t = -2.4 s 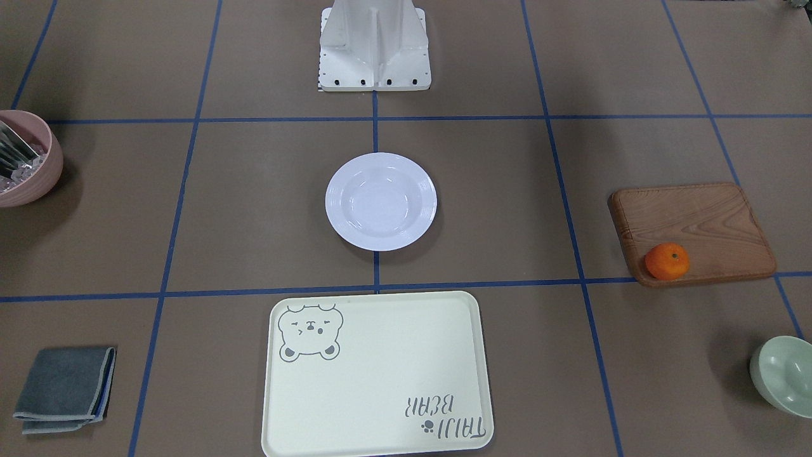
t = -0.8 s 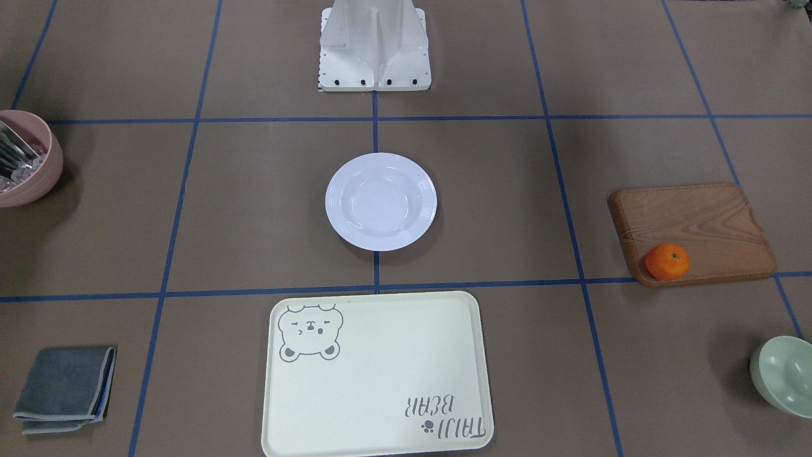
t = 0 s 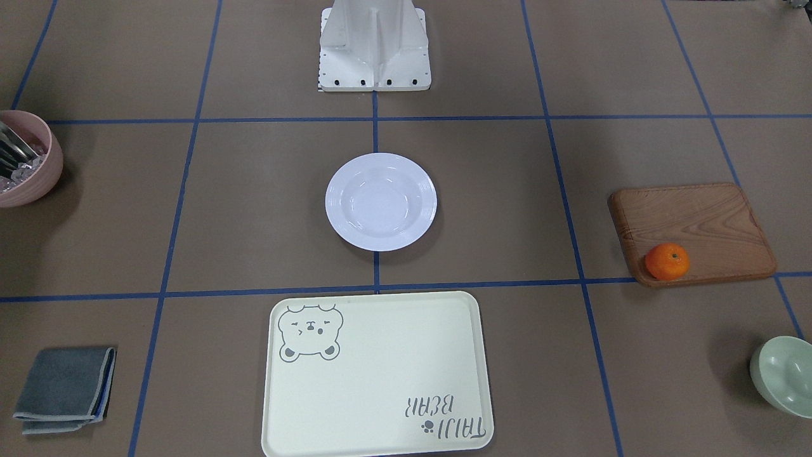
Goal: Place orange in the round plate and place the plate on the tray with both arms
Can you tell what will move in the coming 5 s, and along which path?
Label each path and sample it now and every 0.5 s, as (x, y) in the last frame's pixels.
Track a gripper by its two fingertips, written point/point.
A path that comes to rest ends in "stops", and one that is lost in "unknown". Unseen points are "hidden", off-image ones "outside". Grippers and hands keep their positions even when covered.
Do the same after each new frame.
orange: (667, 261) (667, 261) (667, 261) (667, 261) (665, 261) (623, 253) (581, 245) (540, 238) (472, 220) (404, 201) (383, 197)
robot's left gripper: outside (811, 246)/(754, 230) (722, 261)/(673, 252) (708, 264)/(661, 255) (695, 264)/(649, 255) (683, 266)/(641, 257) (664, 266)/(628, 258) (560, 239)/(523, 238) (445, 203)/(409, 206) (400, 194)/(367, 198) (398, 197)/(366, 201)
robot's right gripper: outside outside (43, 207)/outside (105, 203)/(56, 211) (111, 203)/(62, 212) (111, 204)/(62, 212) (112, 204)/(63, 212) (126, 200)/(83, 202) (161, 194)/(127, 191) (196, 194)/(164, 191) (212, 192)/(179, 190)

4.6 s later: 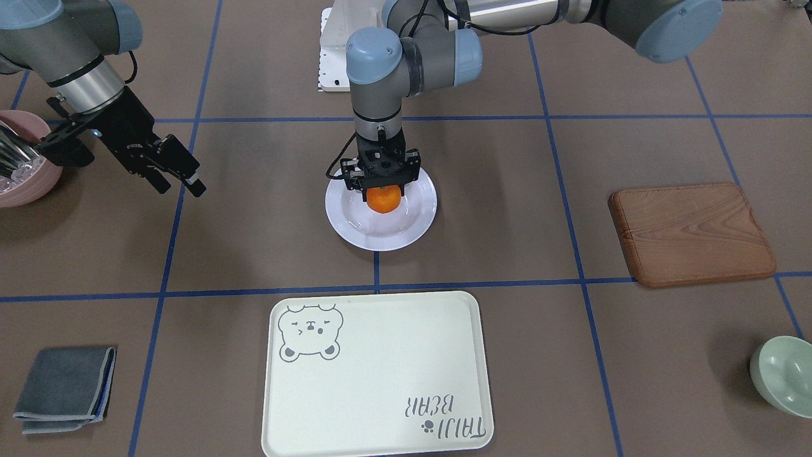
orange: (383, 196) (382, 197) (382, 198) (382, 198) (382, 198) (382, 198) (382, 198) (382, 198) (384, 203) (388, 215) (392, 232)
robot's left gripper: (399, 195)/(366, 200) (398, 197)/(365, 201) (412, 198)/(366, 199) (542, 217)/(490, 215) (757, 240)/(696, 233) outside outside outside outside outside outside
robot's right gripper: (201, 194)/(169, 191) (216, 191)/(183, 190) (232, 188)/(202, 185) (276, 173)/(252, 168) (325, 161)/(304, 155) (342, 158)/(321, 152) (353, 172)/(333, 165) (358, 183)/(342, 177) (355, 186)/(348, 183) stops

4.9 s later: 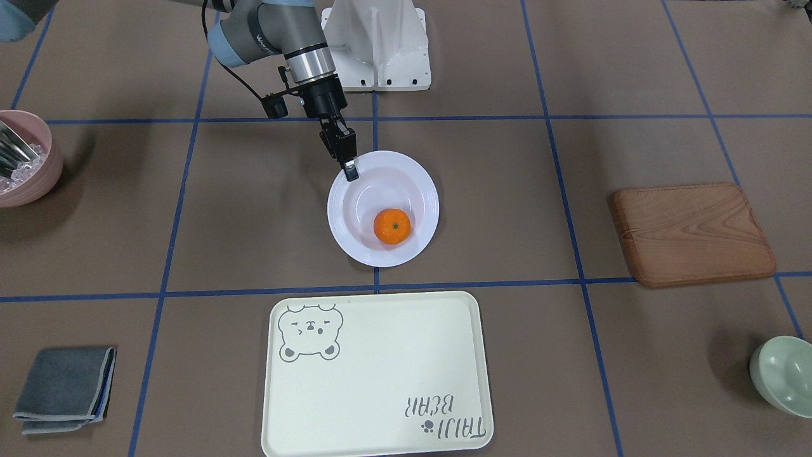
orange: (392, 226) (390, 269) (387, 312) (384, 362) (381, 398) (381, 393) (380, 388) stops
white round plate: (383, 208) (383, 249) (382, 289) (381, 338) (381, 376) stops
robot's right gripper: (353, 181)/(352, 180) (356, 174)/(356, 174) (349, 210)/(349, 209) (357, 305)/(357, 305) (360, 330)/(360, 329) (378, 313)/(367, 302) (352, 276)/(311, 261) (240, 268)/(184, 261) (30, 261)/outside outside outside

